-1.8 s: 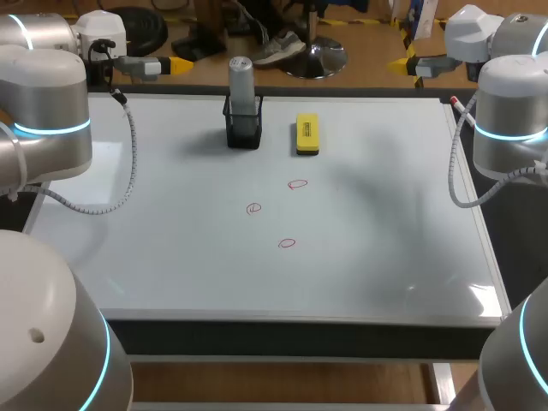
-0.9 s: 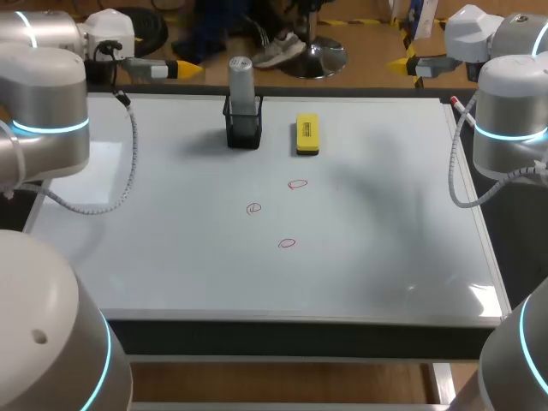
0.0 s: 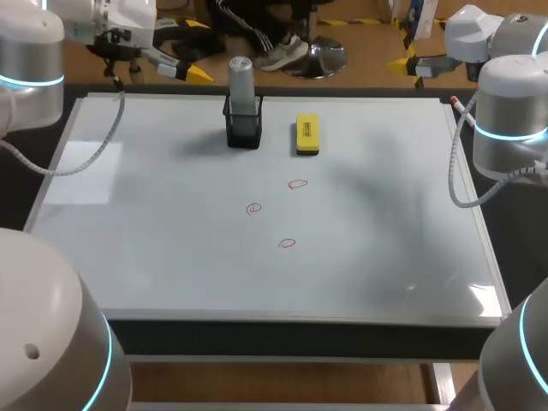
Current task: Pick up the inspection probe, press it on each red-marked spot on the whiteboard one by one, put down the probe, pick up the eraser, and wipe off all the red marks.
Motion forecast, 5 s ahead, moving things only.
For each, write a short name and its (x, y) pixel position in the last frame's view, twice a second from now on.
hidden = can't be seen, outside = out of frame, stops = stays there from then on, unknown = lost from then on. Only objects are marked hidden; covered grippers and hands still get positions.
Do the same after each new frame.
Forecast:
silver cylindrical probe: (242, 98) (242, 98) (242, 98) (242, 98) (242, 98) (244, 96) (244, 91) (243, 82) (242, 73) (239, 56) (215, 51)
robot's left gripper: (211, 52) (227, 65) (238, 74) (248, 80) (254, 80) (256, 78) (255, 79) (253, 70) (254, 53) (250, 35) (226, 31)

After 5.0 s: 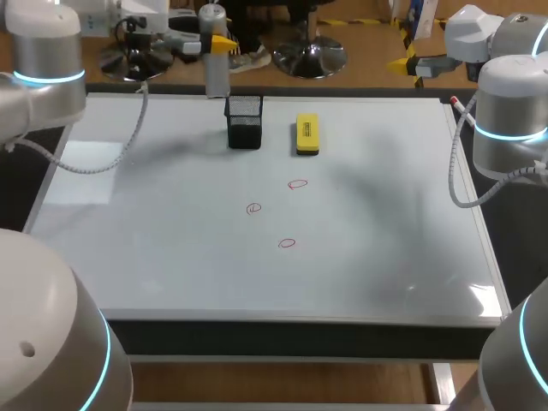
silver cylindrical probe: (215, 51) (181, 70) (156, 98) (149, 109) (147, 115) stops
robot's left gripper: (226, 31) (191, 50) (165, 77) (156, 92) stops
robot's right gripper: (414, 46) (414, 46) (414, 46) (414, 46) (414, 46) (401, 52) (376, 61) (354, 69) (349, 78) (347, 78) (338, 92)

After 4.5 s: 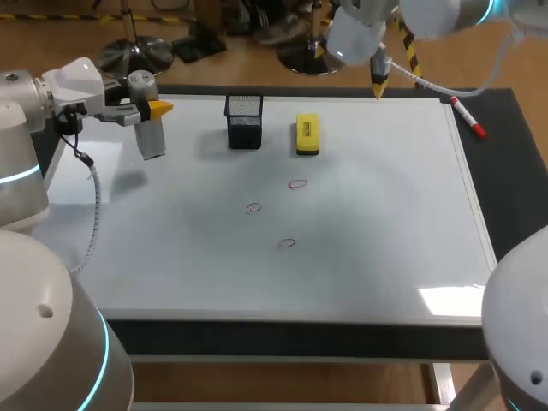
yellow whiteboard eraser: (307, 134) (307, 134) (307, 134) (307, 134) (307, 134) (308, 134) (324, 125) (357, 121) (388, 134) (412, 147) (415, 151)
robot's right gripper: (347, 78) (338, 92) (324, 114) (317, 127) (314, 132) (313, 135) (322, 126) (355, 118) (391, 132) (411, 148) (414, 150)

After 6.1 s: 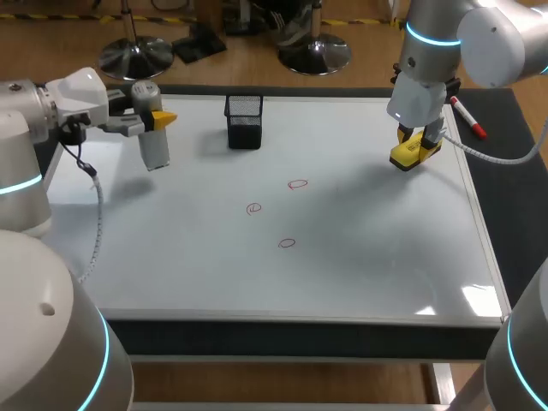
silver cylindrical probe: (151, 126) (181, 148) (213, 164) (235, 166) (247, 165) (248, 168) (249, 169) (244, 168) (225, 167) (192, 173) (160, 184)
robot's left gripper: (160, 103) (189, 126) (224, 145) (248, 145) (257, 146) (261, 150) (259, 153) (257, 152) (235, 147) (199, 152) (161, 161)

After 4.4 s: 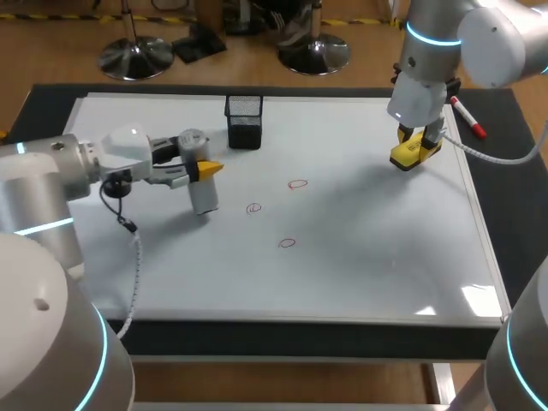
silver cylindrical probe: (199, 171) (167, 182) (135, 193) (115, 200) stops
yellow whiteboard eraser: (415, 151) (415, 151) (415, 151) (415, 151) (409, 150) (377, 157) (326, 174) (283, 188) (241, 202) stops
robot's left gripper: (207, 151) (168, 157) (135, 171) (118, 176) stops
robot's right gripper: (414, 150) (414, 150) (414, 150) (414, 150) (414, 150) (376, 158) (321, 173) (266, 193) (240, 203) (237, 208) (241, 208)

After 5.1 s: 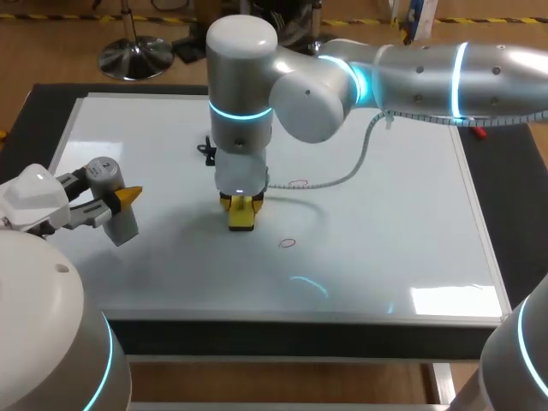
silver cylindrical probe: (113, 200) (113, 200) (113, 200) (113, 200) (113, 200) (113, 200) (113, 200) (113, 200) (134, 188) (178, 164) (213, 145)
yellow whiteboard eraser: (241, 205) (259, 204) (285, 189) (313, 171) (354, 165) (402, 166) (412, 171) (420, 176) stops
robot's left gripper: (118, 177) (118, 177) (118, 177) (118, 177) (118, 177) (118, 177) (118, 177) (118, 177) (131, 165) (180, 141) (233, 125)
robot's right gripper: (243, 208) (260, 205) (269, 198) (305, 171) (357, 161) (403, 167) (420, 176) stops

